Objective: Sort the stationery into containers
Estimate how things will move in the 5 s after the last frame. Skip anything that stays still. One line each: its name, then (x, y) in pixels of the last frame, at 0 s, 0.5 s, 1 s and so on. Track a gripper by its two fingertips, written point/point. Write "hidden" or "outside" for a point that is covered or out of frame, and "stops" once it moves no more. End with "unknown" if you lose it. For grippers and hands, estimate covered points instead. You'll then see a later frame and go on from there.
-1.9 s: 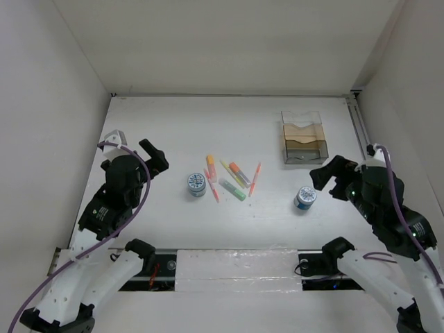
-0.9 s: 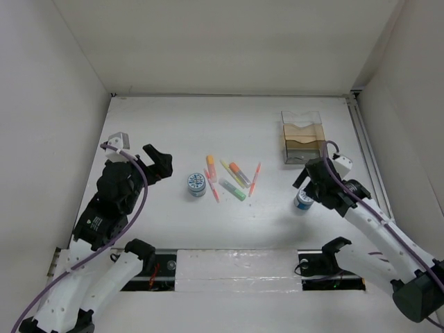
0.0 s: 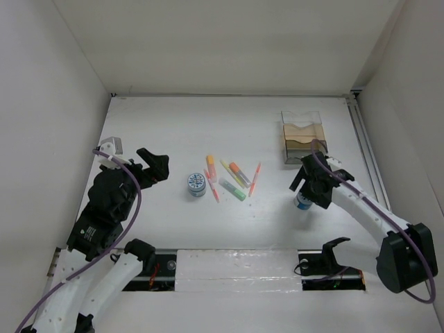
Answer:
blue jar with patterned lid: (305, 198) (305, 198) (304, 185) (305, 143) (313, 110) (314, 106) (314, 111) (314, 115) (312, 119) (311, 121) (311, 122)
robot's right gripper: (296, 190)/(317, 202) (298, 193)/(314, 202) (298, 189)/(314, 197) (302, 135)/(321, 141) (305, 107)/(322, 110) (302, 107)/(318, 109) (308, 107)/(324, 110) (307, 110)/(323, 112) (307, 114)/(323, 117) (303, 120)/(320, 123) (298, 100)/(320, 104)

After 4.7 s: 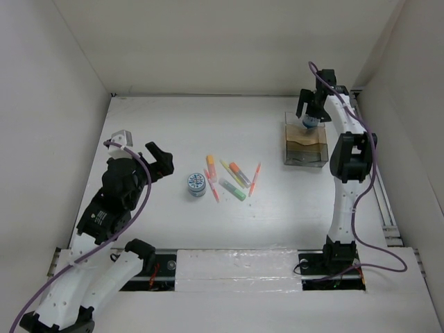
robot's left gripper: (145, 162)/(171, 154) (154, 169)/(177, 156) (164, 202)/(183, 188) (172, 200)/(190, 189) (199, 221)/(223, 217) (184, 220)/(209, 212) (188, 199)/(212, 191) (187, 201)/(211, 194) (184, 198)/(207, 190) stops
robot's right gripper: (300, 117)/(321, 121) (286, 90)/(310, 93) (262, 121)/(283, 120) (254, 128)/(275, 127) (251, 129)/(272, 127) (247, 132)/(267, 128) (245, 134)/(264, 130) (243, 133)/(261, 129) stops

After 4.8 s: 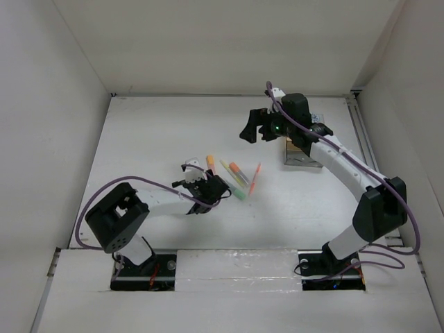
robot's left gripper: (185, 195)/(208, 187) (183, 194)/(206, 186) (185, 190)/(204, 184) (190, 188)/(204, 184) (202, 180)/(217, 179) (222, 187)/(236, 194) (233, 193)/(242, 207) (235, 199)/(242, 215) (235, 197)/(242, 214) (234, 196)/(242, 213) (234, 193)/(241, 210)
robot's right gripper: (240, 135)/(258, 131) (240, 135)/(258, 130) (240, 134)/(257, 130) (240, 134)/(257, 130) (245, 140)/(262, 135) (250, 143)/(267, 138) (251, 165)/(267, 158) (252, 188)/(265, 182) (241, 204)/(251, 199) (233, 205)/(240, 200) (234, 205)/(238, 202)

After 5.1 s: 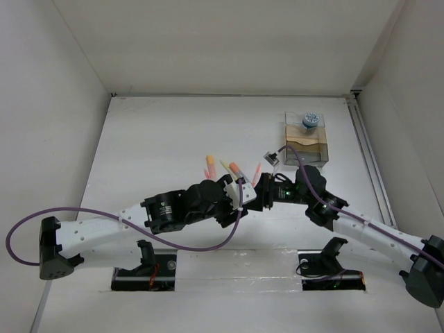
robot's left gripper: (234, 193)/(241, 210) (233, 192)/(241, 209) (231, 188)/(240, 205) (228, 186)/(238, 202) (226, 188)/(236, 204) (224, 187)/(234, 203) (229, 188)/(239, 204) (229, 185)/(239, 202) (229, 191)/(238, 207) (231, 195)/(239, 212) (229, 198)/(236, 215)
robot's right gripper: (234, 205)/(238, 202) (236, 202)/(237, 201) (237, 196)/(234, 198) (235, 193)/(230, 197) (233, 193)/(227, 199) (232, 192)/(225, 200) (230, 203)/(221, 205) (241, 187)/(245, 181) (243, 184)/(254, 176) (234, 196)/(244, 188) (227, 204)/(234, 196)

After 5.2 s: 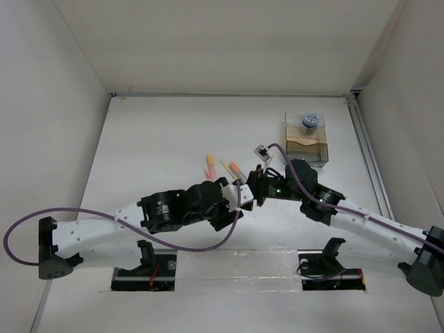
robot's left gripper: (226, 197)/(234, 213) (223, 194)/(231, 210) (225, 193)/(234, 209) (228, 193)/(236, 209) (216, 197)/(223, 214) (212, 199)/(220, 216) (207, 198)/(215, 215) (210, 191)/(220, 206) (214, 191)/(225, 206) (221, 185)/(233, 199) (235, 193)/(243, 211)
robot's right gripper: (224, 203)/(231, 196) (221, 202)/(228, 194) (231, 206)/(236, 195) (227, 202)/(234, 191) (212, 206)/(220, 195) (207, 209)/(213, 198) (204, 207)/(210, 198) (210, 199)/(212, 190) (214, 200)/(214, 185) (233, 193)/(234, 173) (246, 213)/(246, 188)

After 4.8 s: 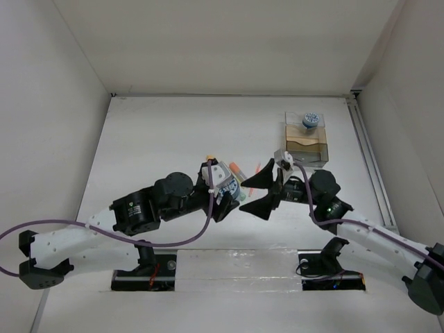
blue jar with patterned lid: (229, 189) (234, 212) (235, 229) (236, 227) (236, 225) (233, 223) (230, 221) (228, 221) (223, 221) (222, 208) (246, 164)
robot's left gripper: (228, 185)/(238, 201) (238, 210)/(241, 230) (240, 226)/(238, 245) (241, 223)/(240, 243) (239, 222)/(239, 242) (236, 221)/(237, 241) (233, 220)/(234, 240) (230, 220)/(231, 240) (234, 208)/(237, 241) (224, 199)/(233, 230) (191, 173)/(215, 191)
robot's right gripper: (239, 207)/(240, 185) (254, 217)/(253, 190) (247, 229)/(243, 202) (242, 232)/(237, 206) (240, 236)/(234, 210) (233, 237)/(230, 211) (227, 233)/(226, 211) (225, 233)/(223, 212) (221, 233)/(221, 213) (218, 215)/(224, 197) (236, 167)/(250, 159)

